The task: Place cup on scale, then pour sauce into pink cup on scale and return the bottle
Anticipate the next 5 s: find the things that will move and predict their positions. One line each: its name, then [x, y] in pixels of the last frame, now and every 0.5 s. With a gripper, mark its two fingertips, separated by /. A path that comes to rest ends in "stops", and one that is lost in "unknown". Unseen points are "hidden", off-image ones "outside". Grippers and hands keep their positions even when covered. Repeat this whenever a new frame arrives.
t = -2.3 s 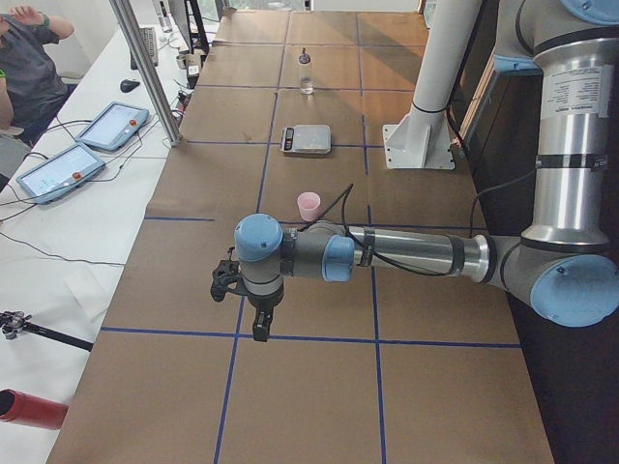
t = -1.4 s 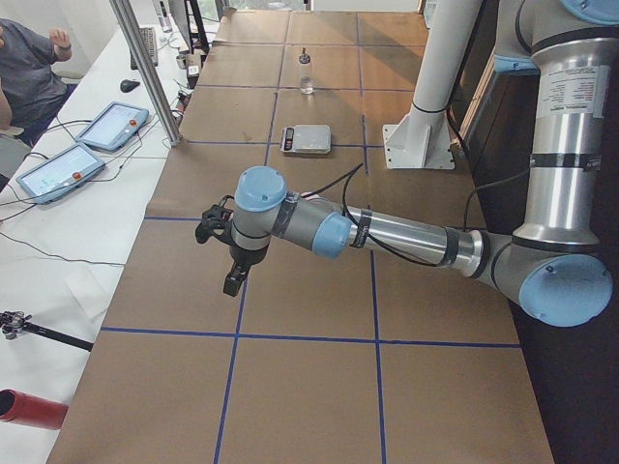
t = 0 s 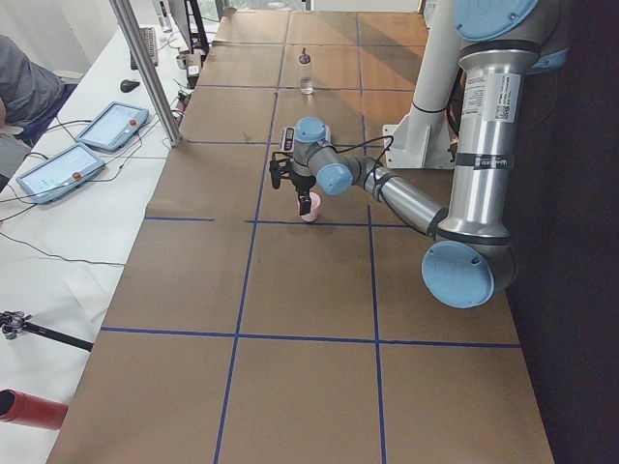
pink cup: [309, 206] [309, 206] [309, 206] [308, 203] [308, 200] [306, 175] [304, 142] [304, 125] [306, 125] stops
robot's left gripper: [303, 214]/[299, 192] [305, 222]/[302, 201] [311, 222]/[309, 201] [315, 220]/[314, 206] [313, 210]/[313, 210] [302, 179]/[302, 179] [303, 138]/[303, 138] [314, 129]/[314, 128] stops

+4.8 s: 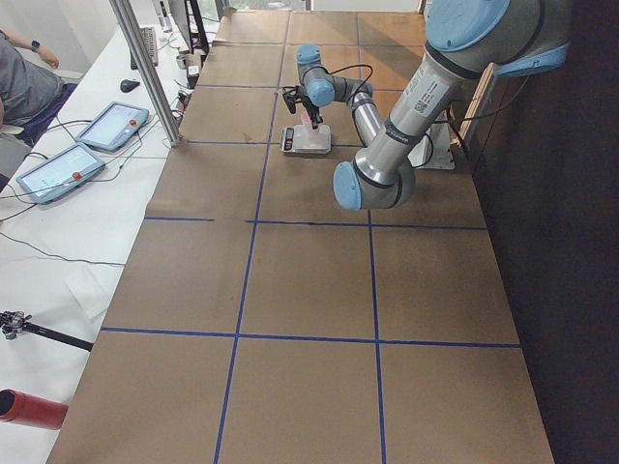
robot's left gripper: [316, 129]/[316, 128] [314, 130]/[314, 129] [314, 132]/[311, 126] [316, 122]/[309, 106] [299, 114]/[293, 96] [275, 130]/[273, 109] [255, 161]/[259, 140] [245, 184]/[255, 164] [244, 192]/[256, 172] [242, 196]/[254, 177] [242, 197]/[254, 177]
robot's right gripper: [304, 3]/outside [304, 3]/outside [304, 3]/outside [305, 1]/outside outside [318, 7]/[322, 2] [317, 37]/[323, 31] [318, 55]/[322, 46] [313, 70]/[316, 58] [308, 77]/[311, 65] [306, 80]/[309, 67]

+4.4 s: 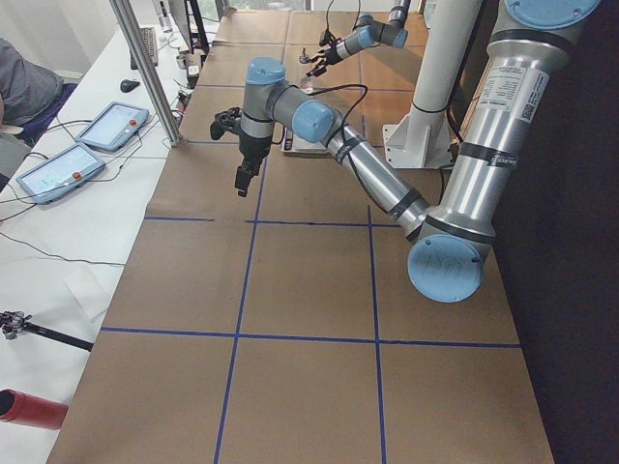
robot's left gripper: [243, 195]/[255, 176] [242, 197]/[254, 177] [242, 197]/[254, 177] [242, 197]/[254, 177] [242, 199]/[255, 180] [233, 228]/[250, 209] [225, 263]/[247, 242] [225, 272]/[249, 252] [225, 276]/[249, 255] [223, 280]/[247, 260] [222, 280]/[247, 260]
robot's right gripper: [309, 77]/[312, 64] [306, 80]/[309, 67] [305, 80]/[308, 67] [302, 80]/[304, 69] [300, 76]/[300, 65] [299, 77]/[296, 65] stops

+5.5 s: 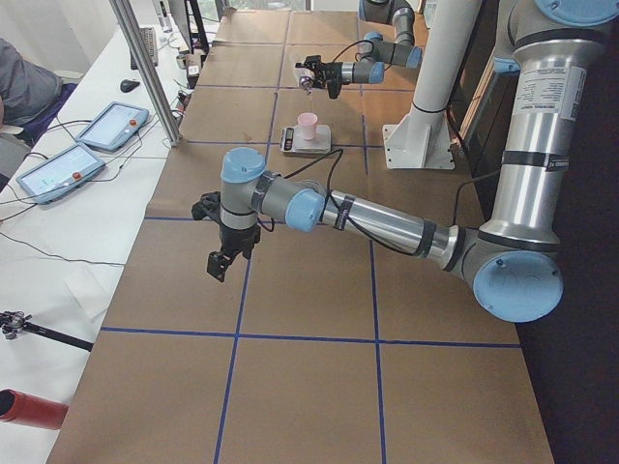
clear glass sauce bottle: [305, 77] [305, 74] [305, 70] [304, 67] [298, 67] [293, 67] [294, 66] [297, 65] [300, 66] [302, 69] [304, 73]
robot's left gripper: [221, 279]/[246, 259] [221, 277]/[245, 257] [220, 276]/[245, 256] [219, 275]/[244, 255] [217, 273]/[242, 253] stops
robot's right gripper: [300, 80]/[297, 68] [301, 90]/[298, 76] [303, 87]/[299, 71] [303, 78]/[299, 62] [291, 68]/[290, 56] [291, 74]/[291, 65] [293, 71]/[294, 63] [295, 71]/[297, 62] [297, 74]/[298, 66] [300, 78]/[301, 70] [303, 80]/[304, 68]

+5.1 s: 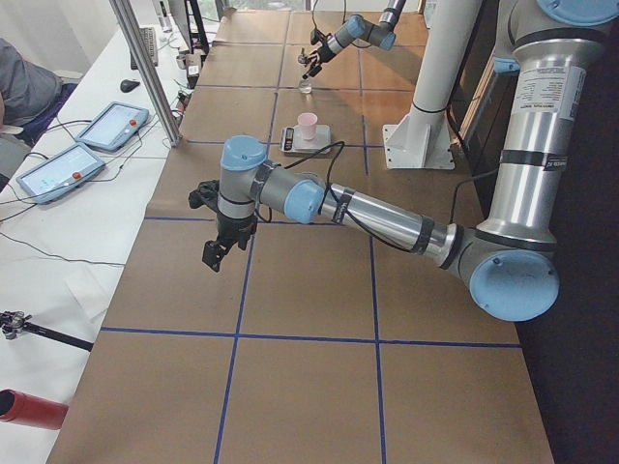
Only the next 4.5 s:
robot's left gripper: [216, 269]/[241, 250] [216, 269]/[241, 249] [216, 268]/[241, 249] [217, 269]/[242, 249] [228, 289]/[251, 267] [238, 329]/[257, 299] [242, 338]/[259, 307] stops
robot's right gripper: [305, 80]/[305, 68] [321, 79]/[321, 67] [328, 57]/[326, 44] [317, 23]/[312, 15] [314, 11]/[309, 4] [312, 13]/[309, 6] [311, 15]/[308, 7] [307, 18]/[305, 10] [304, 13]/[303, 6] [302, 8]/[301, 2]

